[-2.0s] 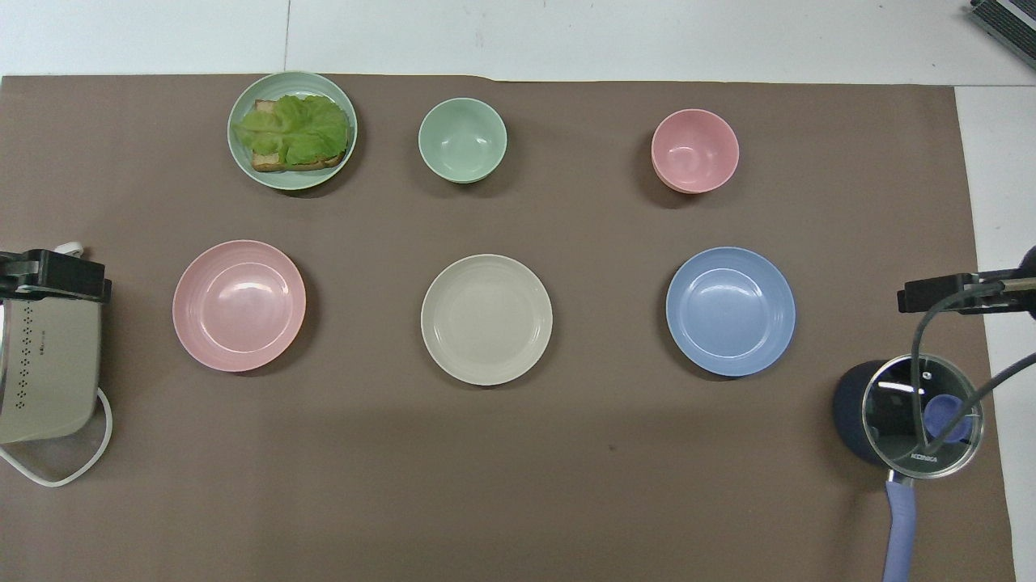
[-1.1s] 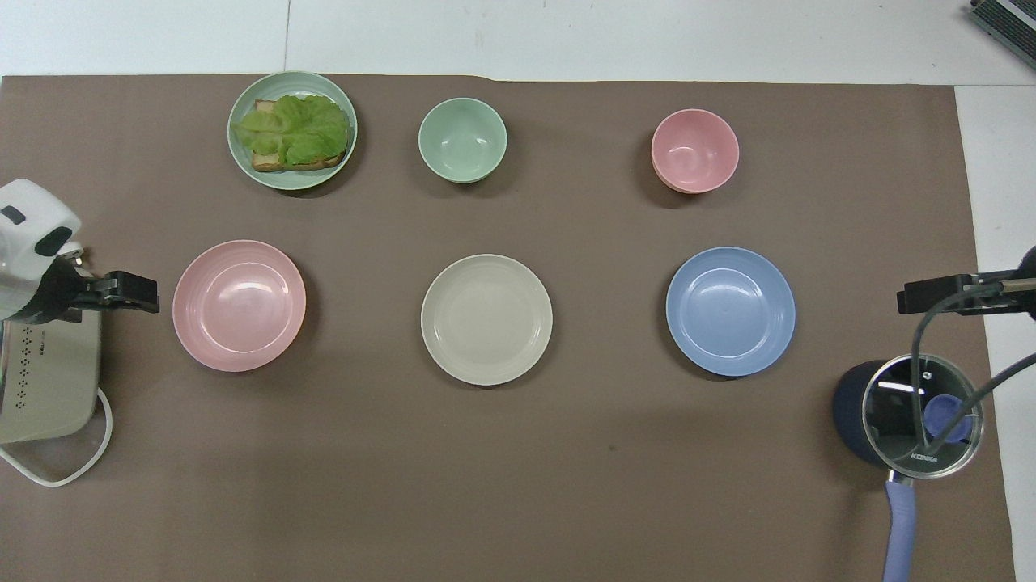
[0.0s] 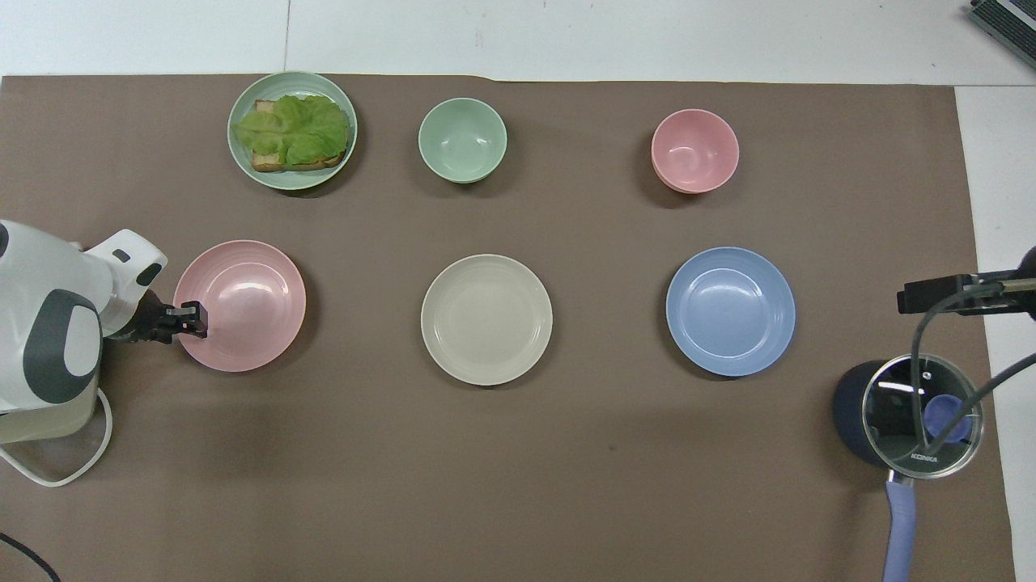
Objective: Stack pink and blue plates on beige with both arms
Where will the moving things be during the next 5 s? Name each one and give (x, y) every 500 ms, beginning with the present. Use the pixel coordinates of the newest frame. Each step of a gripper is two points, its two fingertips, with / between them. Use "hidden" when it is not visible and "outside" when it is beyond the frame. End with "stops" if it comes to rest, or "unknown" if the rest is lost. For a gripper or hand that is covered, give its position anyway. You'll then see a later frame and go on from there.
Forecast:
pink plate: (240, 306) (244, 324) (259, 301) (398, 288) (480, 305) (485, 311) stops
robot's left gripper: (203, 330)/(167, 336) (175, 336)/(172, 336) (177, 320)/(174, 321) (324, 313)/(322, 314) (417, 328)/(414, 329) (425, 327)/(420, 329) (433, 316)/(388, 337) (322, 286)/(258, 306) (142, 291)/(52, 298) (79, 293)/outside (81, 293)/outside

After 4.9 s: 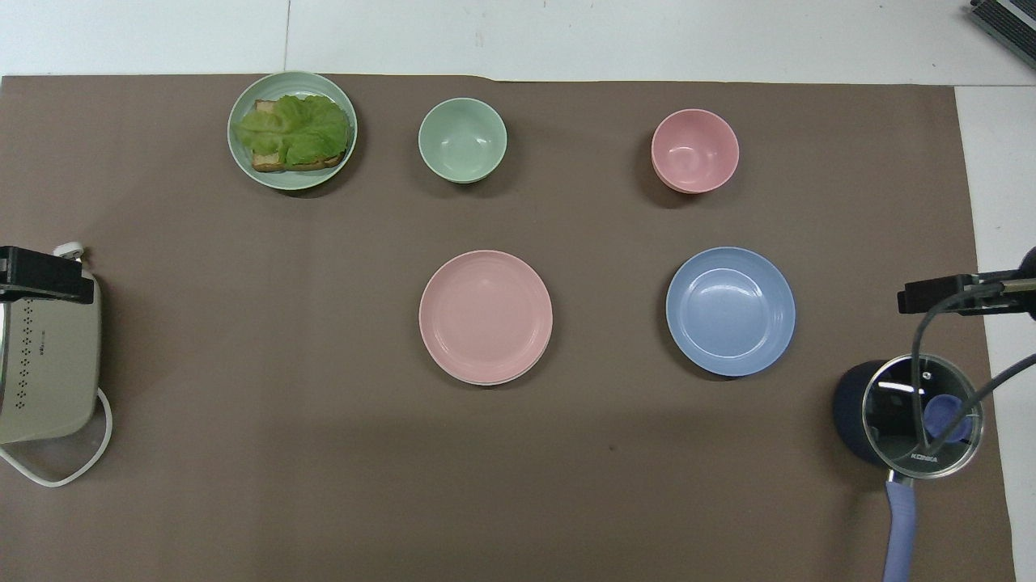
blue plate: (730, 310) (730, 310) (730, 310) (730, 310) (730, 310) (730, 310) (725, 311) (717, 306) (701, 302) (650, 303) (558, 318)
robot's right gripper: (995, 299)/(906, 302) (989, 302)/(902, 306) (883, 297)/(815, 305) (851, 291)/(788, 299) (823, 290)/(766, 300) (812, 291)/(760, 304) (784, 302)/(772, 305) (785, 293)/(782, 294) (774, 287)/(771, 287) (723, 293)/(720, 293) (625, 310)/(622, 310)

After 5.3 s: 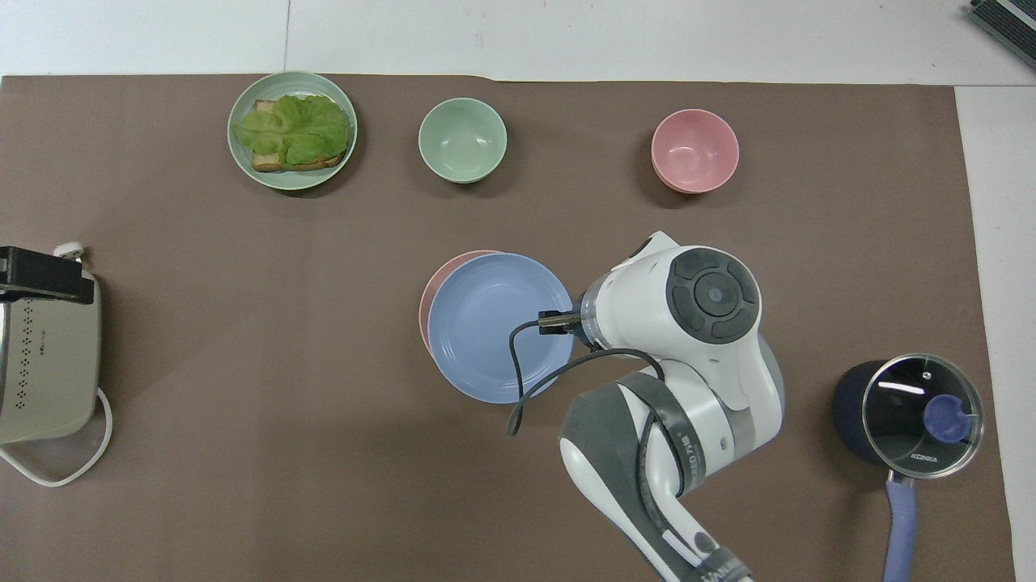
blue plate: (502, 327) (482, 314) (478, 320) (489, 318) stops
robot's right gripper: (573, 324)/(570, 324) (548, 317)/(545, 317) (545, 322)/(542, 322) (557, 319)/(546, 319) (599, 298)/(545, 296) (699, 267)/(636, 265) (815, 266)/(743, 268) (922, 270)/(843, 272) (1009, 278)/(916, 283) (1023, 285)/(927, 291) (1018, 287)/(923, 293)

